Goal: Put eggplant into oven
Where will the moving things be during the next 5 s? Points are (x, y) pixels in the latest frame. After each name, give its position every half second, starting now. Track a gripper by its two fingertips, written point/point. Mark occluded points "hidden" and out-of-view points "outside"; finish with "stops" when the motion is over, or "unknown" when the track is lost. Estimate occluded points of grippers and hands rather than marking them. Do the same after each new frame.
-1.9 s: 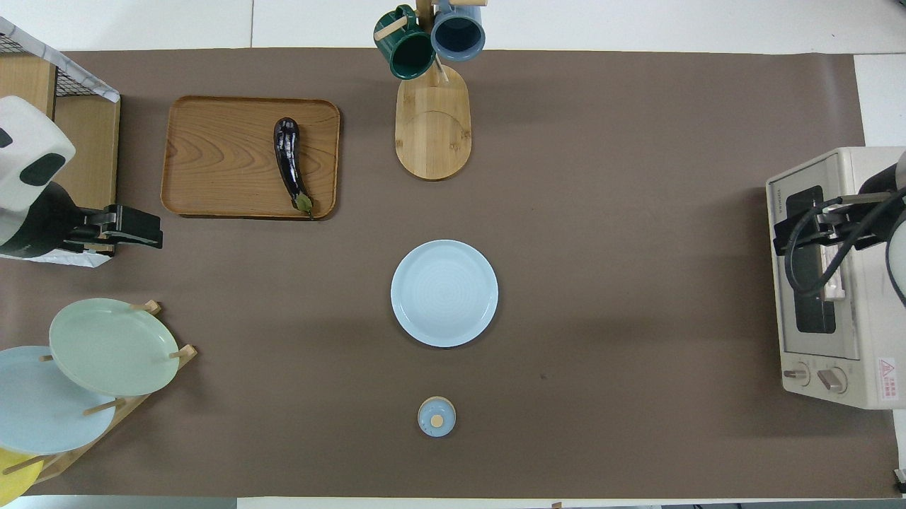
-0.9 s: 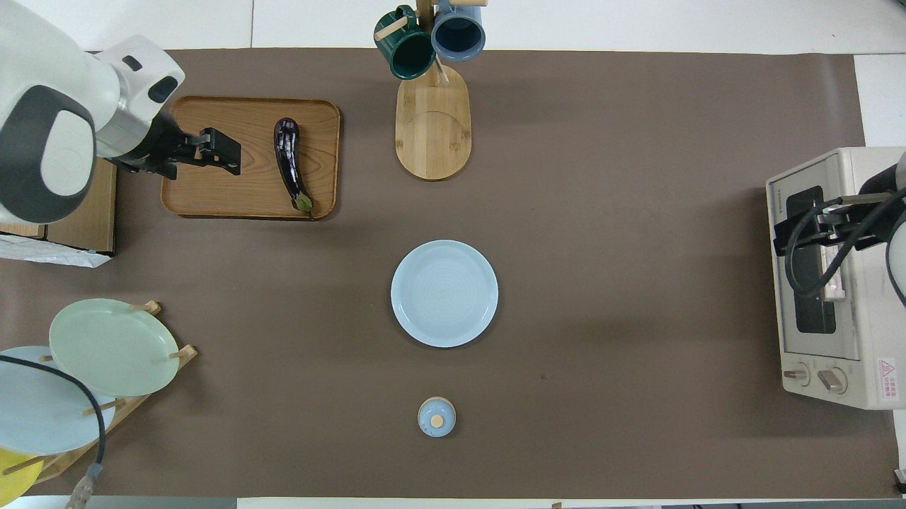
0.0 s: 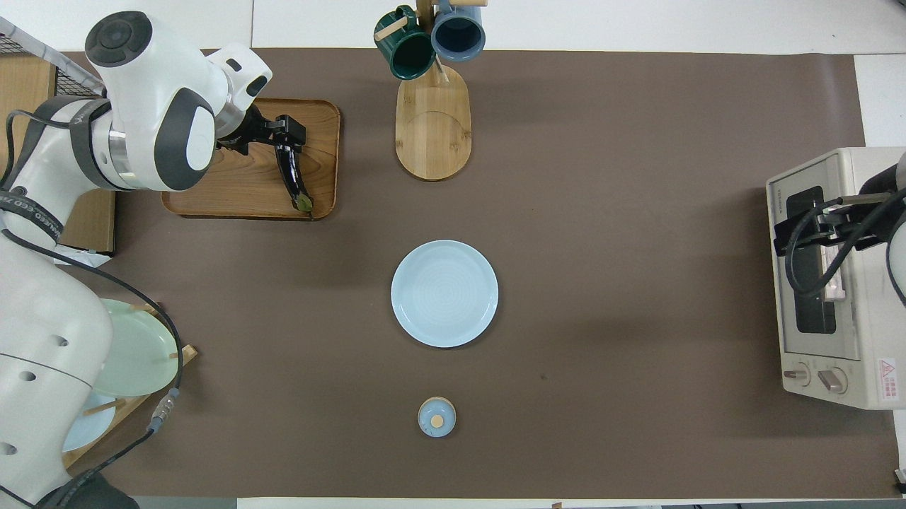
purple eggplant: (290, 165) (290, 165) (290, 165) (290, 164) (274, 160) (350, 223) (424, 285) (438, 294) stops
robot's left gripper: (294, 143)/(244, 146) (301, 145)/(253, 148) (304, 153)/(260, 156) (297, 156)/(279, 156) (282, 147)/(261, 150) (373, 219)/(351, 222) (429, 266)/(409, 268) (450, 281)/(431, 282) (451, 282)/(430, 284) (457, 275)/(407, 279) (372, 221)/(317, 229)
robot's right gripper: (856, 241)/(781, 247) (856, 241)/(781, 247) (856, 241)/(781, 247) (856, 241)/(781, 247) (856, 241)/(781, 247) (856, 241)/(781, 247) (822, 221)/(782, 225) (796, 247)/(795, 247) (822, 260)/(821, 260) (832, 271)/(831, 271) (836, 273)/(836, 273)

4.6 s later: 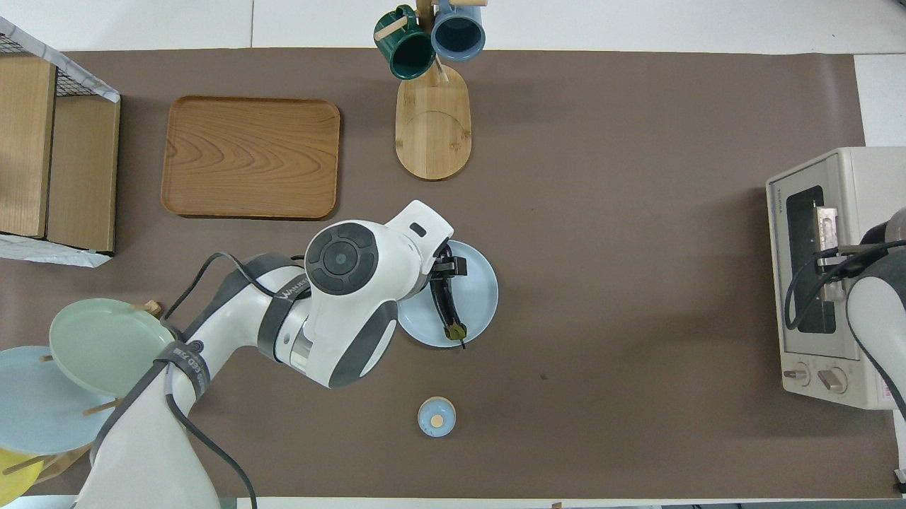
oven door with glass window: (813, 259) (813, 259) (808, 259) (773, 260) (746, 263) (735, 265) stops
robot's left gripper: (448, 267)/(397, 272) (322, 206)/(265, 212) (218, 203)/(154, 205) (179, 236)/(106, 234) (158, 233)/(82, 231) stops
robot's right gripper: (834, 273)/(833, 273) (837, 273)/(837, 273) (835, 273)/(834, 273) (769, 273)/(768, 273) (698, 270)/(698, 270) (680, 271)/(679, 271) (667, 266)/(667, 266) (605, 261)/(587, 262) (534, 246)/(495, 248) (425, 261)/(389, 260) (396, 288)/(365, 290)

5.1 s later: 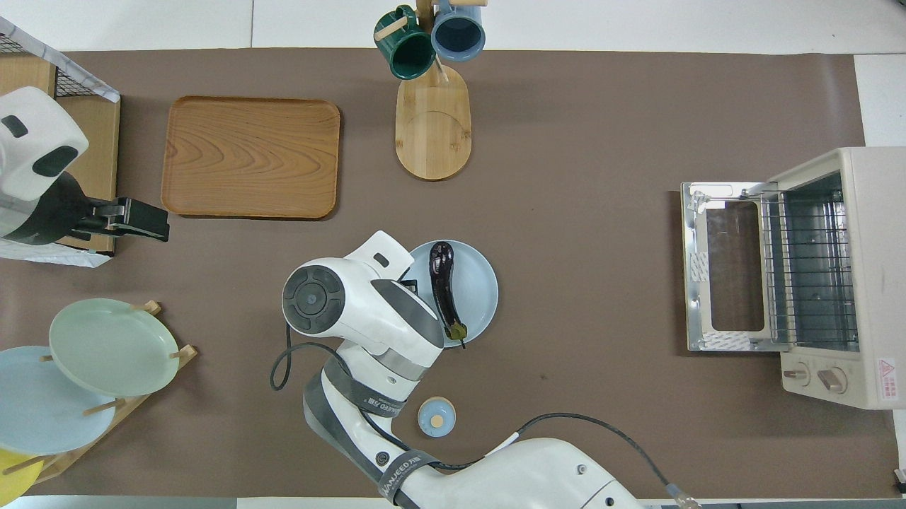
purple eggplant: (444, 293) (444, 293) (454, 295) (546, 260) (668, 249) (764, 262) hidden hidden hidden hidden hidden
light blue plate: (444, 293) (444, 293) (454, 297) (547, 261) (667, 252) (760, 263) hidden (818, 279) (818, 279) (818, 279) hidden
robot's right gripper: (400, 287)/(371, 289) (406, 296)/(387, 297) (412, 297)/(411, 297) (485, 261)/(484, 262) (609, 248)/(608, 248) (720, 263)/(718, 263) (778, 276)/(776, 276) (772, 284)/(770, 284) (766, 279)/(751, 280) (752, 267)/(742, 268) (674, 258)/(674, 258)

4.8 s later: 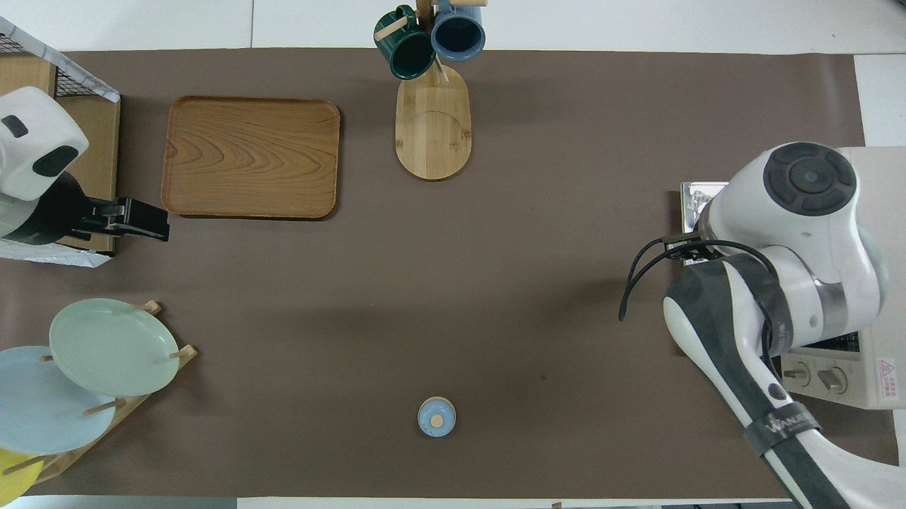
light blue plate: hidden hidden (818, 279) (819, 279) (831, 280) hidden hidden (845, 280) stops
oven door with glass window: (733, 266) (733, 266) (733, 266) (734, 266) (744, 263) (786, 259) (806, 259) stops
robot's right gripper: (696, 253)/(695, 253) (669, 260)/(668, 260) (673, 269)/(673, 269) (680, 269)/(680, 269) (714, 263)/(713, 263) (778, 258)/(778, 258) (827, 262)/(827, 262) (842, 255)/(842, 255) (821, 239)/(821, 240) (829, 242)/(772, 248) (857, 222)/(779, 229)

